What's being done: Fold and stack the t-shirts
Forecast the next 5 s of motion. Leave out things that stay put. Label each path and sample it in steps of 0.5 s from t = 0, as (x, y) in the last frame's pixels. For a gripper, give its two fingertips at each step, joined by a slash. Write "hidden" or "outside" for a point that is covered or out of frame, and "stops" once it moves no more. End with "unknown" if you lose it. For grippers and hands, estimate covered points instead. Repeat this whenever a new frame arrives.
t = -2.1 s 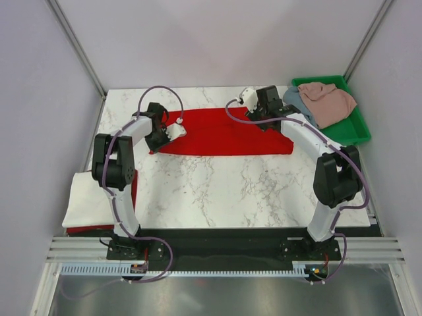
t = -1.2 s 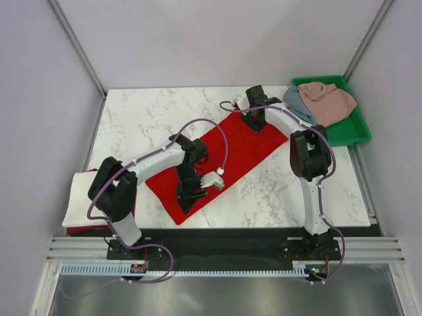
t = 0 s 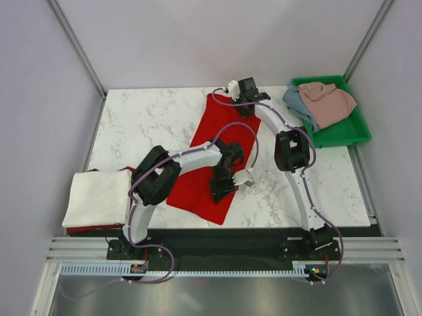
red t-shirt: (216, 159) (218, 158) (218, 158) (221, 154) (223, 153) (223, 153) (223, 153) (223, 153) (223, 152) (222, 137) (222, 132)
robot's left gripper: (216, 201)/(216, 204) (226, 186)/(226, 190) (213, 198)/(214, 202) (227, 197)/(228, 200) (220, 175)/(225, 184) (181, 190)/(193, 189) (182, 212)/(192, 208) (188, 212)/(197, 208) (196, 208)/(196, 208) (195, 166)/(195, 166) (197, 144)/(197, 144)
robot's right gripper: (243, 114)/(249, 108) (246, 94)/(254, 89) (244, 126)/(250, 123) (239, 123)/(245, 119) (246, 123)/(253, 120) (252, 178)/(259, 178) (253, 212)/(261, 214) (251, 209)/(258, 212) (253, 207)/(253, 207) (247, 166)/(247, 166) (243, 140)/(243, 140)

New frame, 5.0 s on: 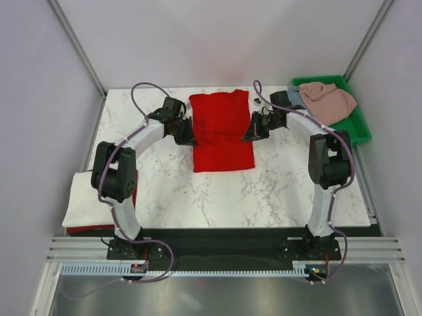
red t-shirt: (222, 132) (222, 130) (222, 129) (222, 129) (222, 129) (222, 129) (222, 129) (227, 134) (230, 137) (231, 133) (232, 127)
robot's left gripper: (197, 145)/(197, 145) (198, 136)/(199, 136) (178, 140)/(197, 139) (186, 166)/(200, 162) (192, 168)/(203, 164) (196, 167)/(203, 164) (200, 164)/(200, 164) (197, 155)/(197, 155) (200, 157)/(200, 157) (207, 125)/(207, 125) (193, 115)/(208, 116)
robot's right gripper: (243, 141)/(243, 141) (244, 130)/(244, 130) (259, 135)/(264, 137) (254, 154)/(258, 158) (252, 157)/(257, 161) (252, 161)/(256, 165) (250, 163)/(250, 163) (253, 166)/(253, 166) (258, 156)/(258, 156) (258, 117)/(258, 117) (256, 97)/(259, 100)

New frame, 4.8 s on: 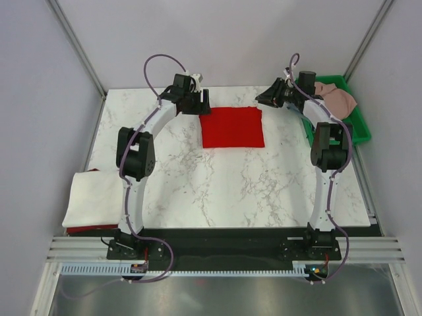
red t-shirt: (232, 127) (232, 127) (232, 128) (232, 139) (202, 176) (161, 190) (132, 194) (111, 190) (104, 191) (100, 194) (99, 195)
robot's left gripper: (197, 113)/(211, 113) (188, 129)/(202, 127) (205, 131)/(214, 127) (214, 136)/(214, 136) (181, 173)/(181, 172) (136, 184)/(136, 184) (114, 185)/(115, 185) (94, 182)/(94, 182) (77, 181)/(77, 181) (72, 183)/(72, 183) (70, 186)/(71, 186)
robot's right gripper: (255, 98)/(258, 101) (254, 118)/(256, 121) (245, 127)/(248, 130) (248, 123)/(251, 125) (263, 114)/(266, 115) (262, 115)/(265, 116) (260, 117)/(263, 118) (260, 117)/(262, 118) (258, 117)/(260, 119) (256, 117)/(258, 118) (255, 117)/(257, 118)

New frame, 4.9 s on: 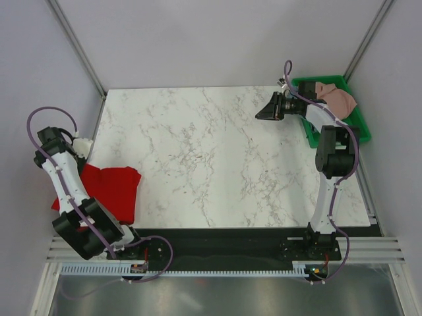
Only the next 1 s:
robot's left gripper: (71, 186)/(71, 186) (57, 167)/(72, 170) (126, 107)/(148, 119)
robot's right gripper: (255, 117)/(257, 118) (254, 116)/(257, 118) (252, 102)/(266, 103)

